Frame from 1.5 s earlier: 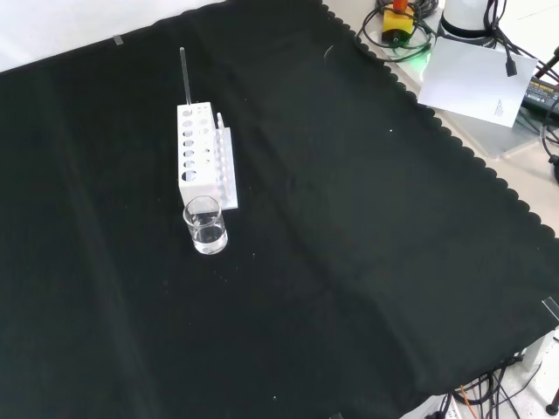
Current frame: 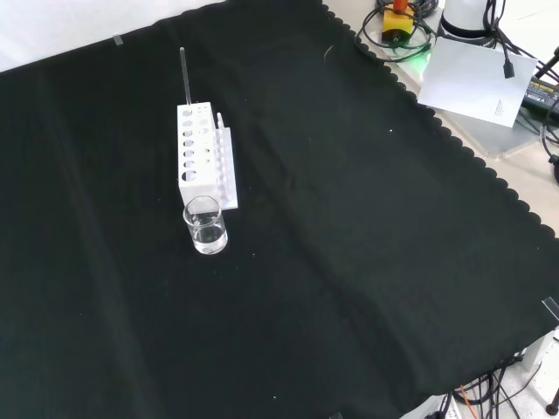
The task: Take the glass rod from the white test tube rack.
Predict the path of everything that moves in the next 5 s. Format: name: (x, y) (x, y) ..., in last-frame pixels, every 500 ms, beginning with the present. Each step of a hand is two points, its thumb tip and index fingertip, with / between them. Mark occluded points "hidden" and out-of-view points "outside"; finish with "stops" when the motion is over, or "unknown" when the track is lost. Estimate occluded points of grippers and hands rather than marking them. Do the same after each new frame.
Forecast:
white five-fingered robot hand: outside outside outside outside outside (209, 18)/(141, 3) (204, 30)/(137, 12) (200, 40)/(136, 25) (197, 50)/(139, 38) (197, 58)/(150, 55) (195, 59)/(168, 58)

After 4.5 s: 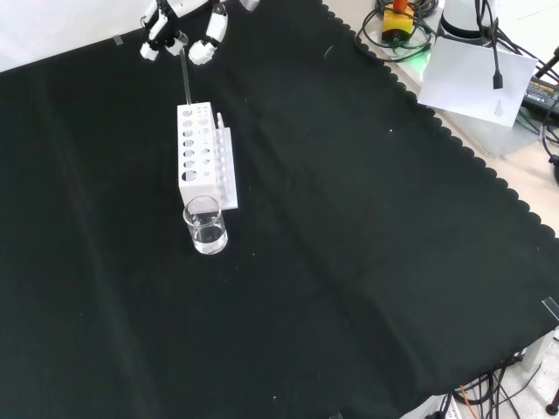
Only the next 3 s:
glass rod: (187, 95) (187, 95) (186, 95) (184, 95) (181, 81) (180, 53) (183, 33)
white five-fingered robot hand: (197, 58)/(150, 55) (195, 59)/(168, 58) (190, 64)/(171, 62) (187, 62)/(173, 61) (186, 45)/(172, 44) (187, 14)/(173, 11) outside

